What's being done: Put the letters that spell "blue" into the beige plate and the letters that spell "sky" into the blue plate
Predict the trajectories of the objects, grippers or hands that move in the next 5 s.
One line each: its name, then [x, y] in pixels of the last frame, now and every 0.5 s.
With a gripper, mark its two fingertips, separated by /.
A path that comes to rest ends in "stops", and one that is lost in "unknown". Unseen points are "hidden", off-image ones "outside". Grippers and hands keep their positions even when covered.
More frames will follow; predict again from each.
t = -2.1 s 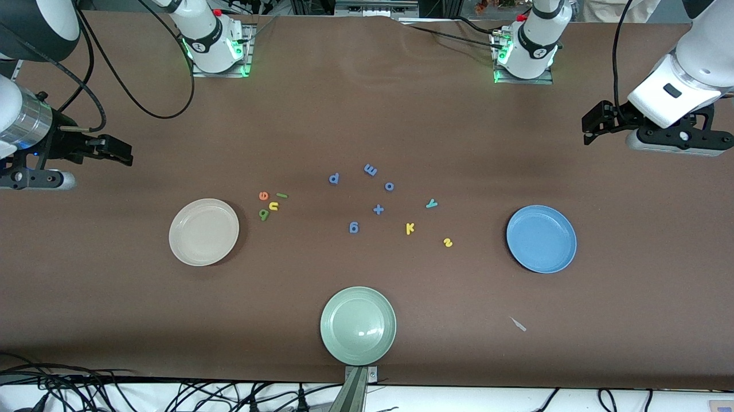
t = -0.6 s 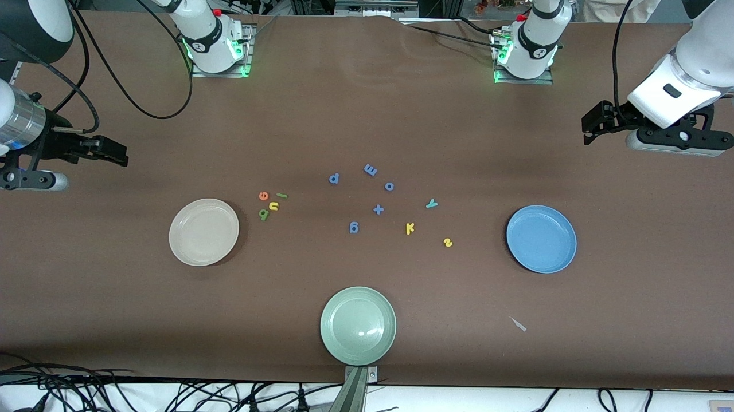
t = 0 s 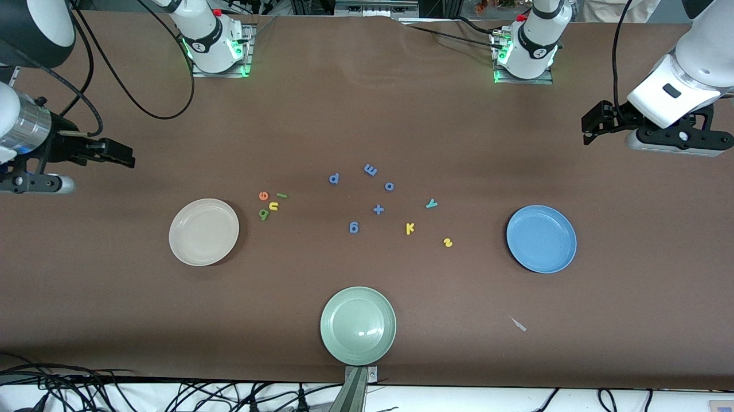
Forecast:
robot's left gripper: [586, 141]/[634, 145] [570, 153]/[615, 158] [527, 180]/[564, 187] [474, 213]/[507, 218] [438, 235]/[469, 229] [435, 248]/[462, 237] [438, 246]/[455, 238] [442, 243]/[448, 240] [461, 234]/[468, 232] [521, 236]/[529, 236] [509, 233]/[533, 234]
robot's right gripper: [89, 162]/[132, 164] [114, 175]/[154, 176] [135, 181]/[173, 181] [177, 203]/[212, 202] [213, 208]/[245, 211] [230, 209]/[260, 213] [240, 202]/[269, 206] [244, 197]/[271, 201] [247, 194]/[272, 197] [253, 195]/[267, 197] [254, 195]/[266, 197]

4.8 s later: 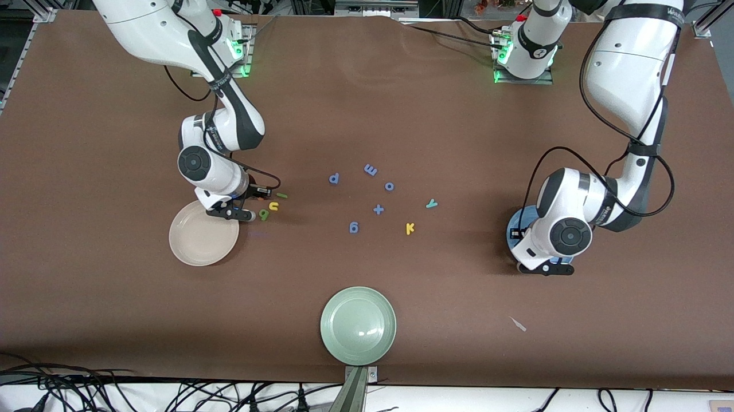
yellow letter k: [409, 228] [409, 228] [409, 228] hidden hidden hidden hidden hidden hidden hidden [534, 231]
robot's left gripper: [523, 233]/[538, 234] [470, 227]/[502, 233] [416, 220]/[446, 228] [395, 220]/[424, 225] [396, 223]/[423, 228] [408, 228]/[416, 229] [435, 227]/[442, 228] [508, 231]/[516, 234] [533, 226]/[547, 230] [489, 214]/[520, 225] [448, 189]/[475, 205]
robot's right gripper: [254, 195]/[266, 197] [252, 194]/[264, 195] [252, 194]/[264, 196] [254, 195]/[265, 196] [257, 195]/[266, 196] [254, 195]/[263, 196] [216, 204]/[225, 204] [208, 205]/[222, 206] [218, 206]/[233, 207] [248, 209]/[263, 213] [254, 211]/[268, 215]

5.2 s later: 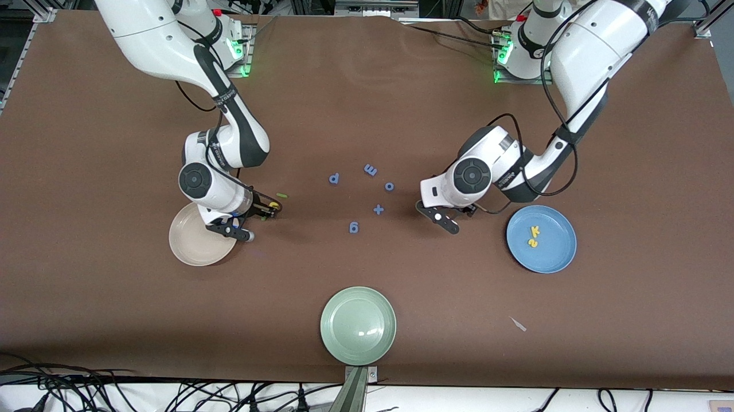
robot's left gripper: [435, 190]/[460, 208] [425, 190]/[448, 207] [425, 192]/[439, 203] [426, 194]/[440, 205] [428, 199]/[440, 209] [434, 204]/[440, 209] [475, 211]/[482, 217] [537, 225]/[543, 232] [540, 224]/[554, 240] [544, 214]/[569, 242] [549, 196]/[586, 215]
robot's right gripper: [259, 211]/[273, 216] [261, 212]/[274, 216] [263, 213]/[271, 215] [250, 216]/[258, 218] [216, 218]/[224, 219] [212, 217]/[226, 219] [234, 214]/[247, 216] [263, 209]/[277, 212] stops

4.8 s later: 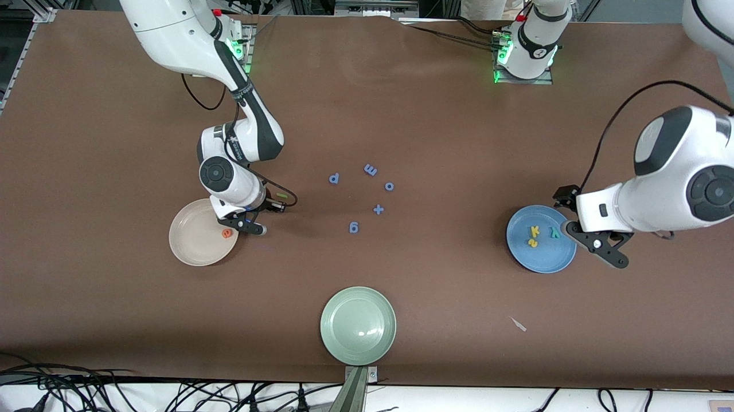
robot's left gripper: [558, 204]/[591, 227] [539, 180]/[582, 191] [563, 169]/[606, 172] [571, 164]/[614, 165] [563, 154]/[607, 156] [569, 151]/[614, 153] [598, 162]/[642, 160] stops
robot's right gripper: [268, 207]/[277, 210] [237, 207]/[246, 209] [199, 212]/[212, 211] [207, 209]/[227, 211] [252, 200]/[270, 205] [271, 194]/[289, 199] [272, 193]/[289, 198] [275, 195]/[288, 198] [276, 195]/[287, 198] [246, 199]/[257, 201] [189, 215]/[201, 215]

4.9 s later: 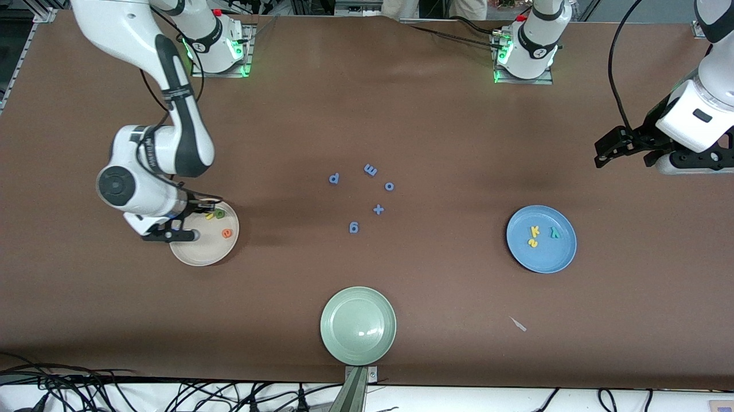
robot's right gripper: [196, 211]/[209, 211] [182, 227]/[196, 227] [172, 226]/[204, 227] [162, 224]/[196, 224] [130, 200]/[171, 197] [87, 160]/[131, 157] [79, 152]/[123, 151] [76, 151]/[121, 150] stops

